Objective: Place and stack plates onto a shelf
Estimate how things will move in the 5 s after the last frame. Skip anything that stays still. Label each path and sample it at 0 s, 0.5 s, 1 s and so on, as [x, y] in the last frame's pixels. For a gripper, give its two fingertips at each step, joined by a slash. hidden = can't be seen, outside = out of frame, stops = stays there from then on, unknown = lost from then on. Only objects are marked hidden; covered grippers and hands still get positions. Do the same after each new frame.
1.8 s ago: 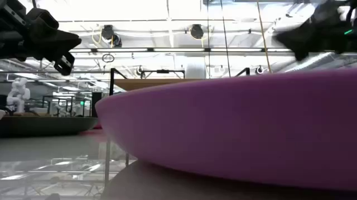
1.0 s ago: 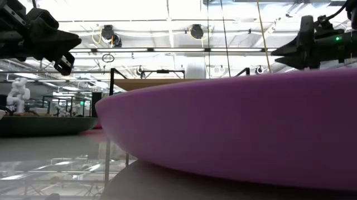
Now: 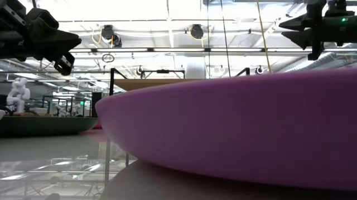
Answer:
purple plate: [262, 128] [262, 128] [262, 128] [262, 128] [262, 128] [262, 128] [262, 128] [262, 128] [262, 128] [254, 120] [233, 99]
robot's right gripper: [279, 29]/[280, 36] [277, 32]/[278, 38] [270, 19]/[269, 27] [236, 19]/[237, 25] [206, 23]/[207, 29] [185, 33]/[186, 39] [215, 69]/[211, 70] [254, 58]/[241, 66] [273, 110]/[258, 120] [271, 122]/[269, 123] [206, 21]/[206, 21]

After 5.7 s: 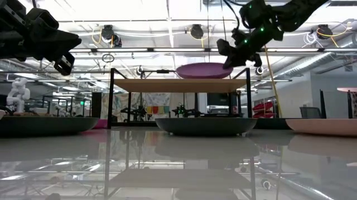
robot's left gripper: [80, 42]/[78, 39] [80, 42]/[78, 39] [80, 42]/[78, 39] [80, 42]/[78, 39] [80, 38]/[78, 35] [84, 30]/[82, 26] [83, 14]/[81, 10] [96, 26]/[96, 24] [101, 55]/[102, 54] [87, 69]/[88, 69] [87, 72]/[88, 72]
robot's right gripper: [223, 67]/[223, 67] [222, 70]/[226, 70] [209, 28]/[212, 32] [202, 21]/[201, 28] [203, 10]/[201, 19] [202, 7]/[201, 15] [202, 6]/[201, 14] [203, 1]/[202, 9] [202, 4]/[201, 12] [202, 8]/[202, 15] [201, 9]/[202, 16]

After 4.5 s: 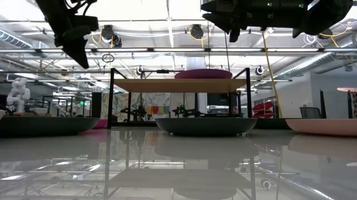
robot's left gripper: [87, 69]/[88, 69] [87, 72]/[88, 72] [97, 68]/[99, 68] [113, 58]/[115, 57] [124, 45]/[126, 44] [126, 42]/[127, 42] [128, 39]/[129, 39] [131, 32]/[132, 32] [127, 36]/[129, 35] [115, 52]/[117, 51] [117, 50]/[119, 50]

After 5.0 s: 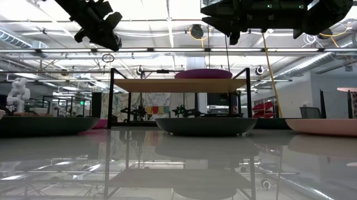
magenta plate: [83, 124] [83, 124] [83, 124] [83, 124] [83, 124] [83, 124] [83, 124] [83, 124] [80, 109] [76, 84] [121, 37]
robot's left gripper: [117, 50]/[119, 50] [124, 40]/[126, 39] [106, 59]/[108, 59] [82, 80]/[83, 80] [79, 102]/[80, 103] [73, 116]/[74, 116] [78, 113]/[80, 113] [74, 117]/[78, 119] [73, 120]/[74, 122] [77, 96]/[77, 96] [128, 31]/[128, 31]

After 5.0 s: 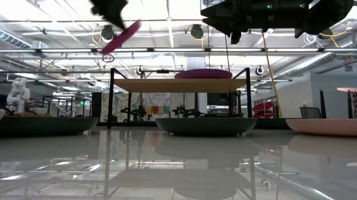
magenta plate: [121, 37] [176, 49] [203, 60] [206, 71] stops
robot's left gripper: [128, 31]/[128, 31] [178, 42]/[178, 42] [196, 54]/[196, 55] [185, 26]/[188, 28] [157, 20]/[161, 16] [144, 33]/[145, 27] [145, 28]/[146, 23] [145, 28]/[146, 22] [145, 22]/[147, 17] [145, 24]/[147, 19] [145, 26]/[146, 21]
robot's right gripper: [201, 13]/[202, 20] outside outside outside outside/[236, 4] [239, 56]/[241, 59] [264, 92]/[268, 91] [282, 121]/[287, 118] [275, 122]/[279, 119] [282, 124]/[286, 120] [284, 126]/[284, 126]

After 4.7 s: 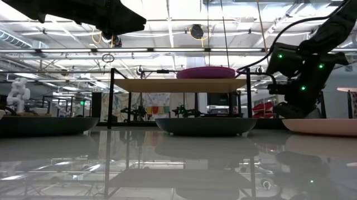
dark teal plate: [273, 123] [273, 123] [273, 123] [277, 123] [277, 112] [247, 65] [209, 38] [208, 60] [208, 67] stops
robot's left gripper: [145, 27]/[146, 21] [145, 25]/[146, 21] [145, 25]/[146, 20] [145, 25]/[146, 19] [145, 25]/[146, 19] [145, 26]/[146, 20] [144, 26]/[145, 19] [144, 28]/[145, 21] [138, 47]/[138, 41] [97, 84]/[96, 77] [77, 111]/[74, 108]
robot's right gripper: [291, 130]/[292, 130] [264, 113]/[264, 113] [274, 110]/[275, 108] [280, 127]/[285, 121] [279, 124]/[279, 124] [244, 53]/[244, 53] [202, 22]/[202, 22] [198, 39]/[200, 40] [199, 2]/[203, 6] [199, 12]/[202, 16] [213, 11]/[216, 17]

